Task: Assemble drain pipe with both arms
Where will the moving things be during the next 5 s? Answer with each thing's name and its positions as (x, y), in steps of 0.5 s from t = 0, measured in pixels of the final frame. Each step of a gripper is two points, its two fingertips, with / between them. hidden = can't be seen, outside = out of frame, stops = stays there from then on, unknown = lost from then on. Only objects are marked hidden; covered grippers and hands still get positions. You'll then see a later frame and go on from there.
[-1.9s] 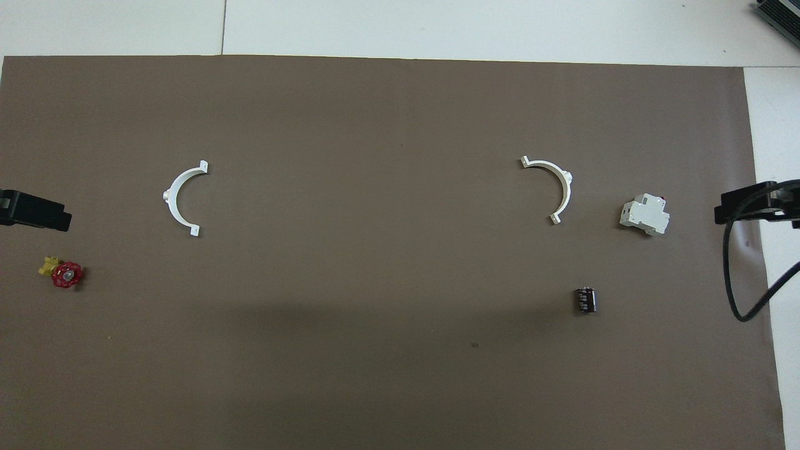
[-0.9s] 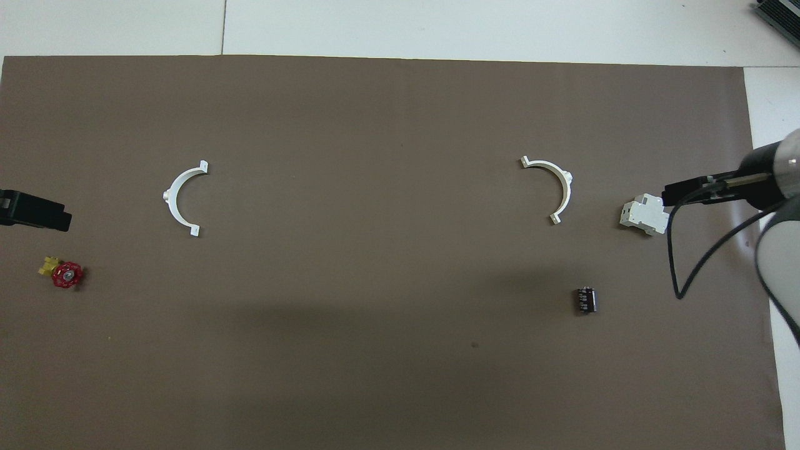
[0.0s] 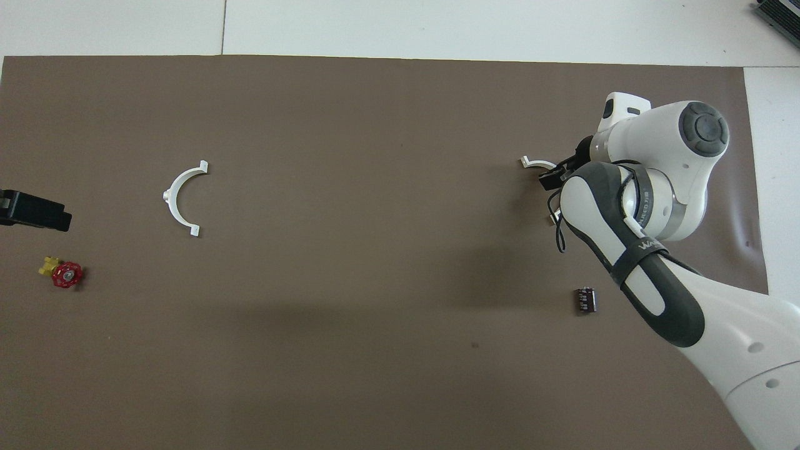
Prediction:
white half-ring pipe clamp: (551, 188) (551, 188) (551, 188) (552, 183) (542, 182) (494, 200) (440, 220) (415, 233) (409, 240) stops
robot's right gripper: (579, 152)/(545, 176) (577, 161)/(549, 185) (573, 167)/(556, 182) (569, 169)/(562, 174) (571, 176)/(561, 178) (515, 199)/(505, 199) (462, 215)/(452, 216) (432, 228)/(422, 229) (428, 236)/(419, 237) (436, 235)/(411, 238) (463, 216)/(418, 218)

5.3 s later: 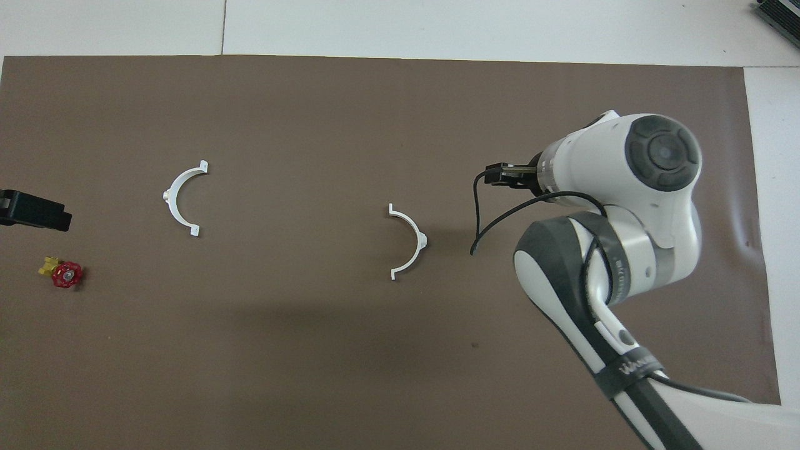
robot's left gripper: (65, 221)/outside (65, 221)/outside (65, 221)/outside (66, 221)/outside (84, 203)/(15, 194) (138, 188)/(81, 182) (172, 186)/(124, 182) (192, 188)/(149, 185) (191, 192)/(150, 190) (182, 192)/(169, 192) (180, 189)/(171, 188)
robot's right gripper: (547, 184)/(498, 179) (644, 176)/(591, 170) (729, 201)/(672, 194) outside/(735, 209) (789, 219)/(720, 214) stops

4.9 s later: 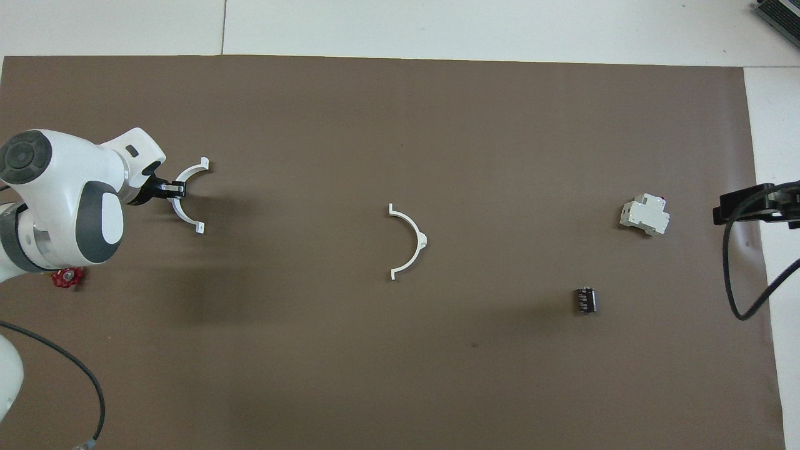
white half-ring pipe clamp: (188, 195) (221, 191) (291, 202) (336, 212) (353, 219) (361, 228) (363, 234) (364, 240) stops
robot's left gripper: (180, 191)/(171, 191) (214, 186)/(204, 186) (283, 199)/(273, 199) (329, 210)/(319, 210) (346, 214)/(337, 214) (358, 225)/(348, 224) (359, 230)/(349, 229) (360, 236)/(350, 236) stops

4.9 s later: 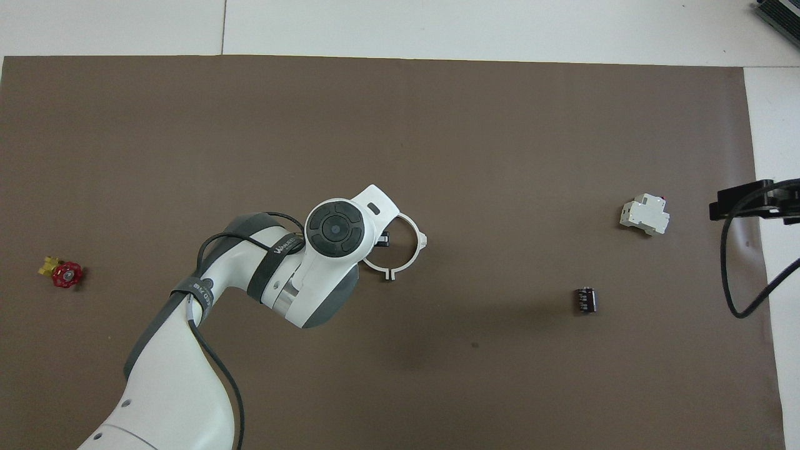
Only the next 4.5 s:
robot's left gripper: (362, 238)/(353, 238) (363, 238)/(353, 238) (365, 239)/(355, 239) (365, 239)/(356, 239) (376, 238)/(344, 239) (354, 211)/(308, 215) (260, 204)/(208, 205) (170, 208)/(115, 205) (90, 201)/(28, 194) (57, 188)/outside

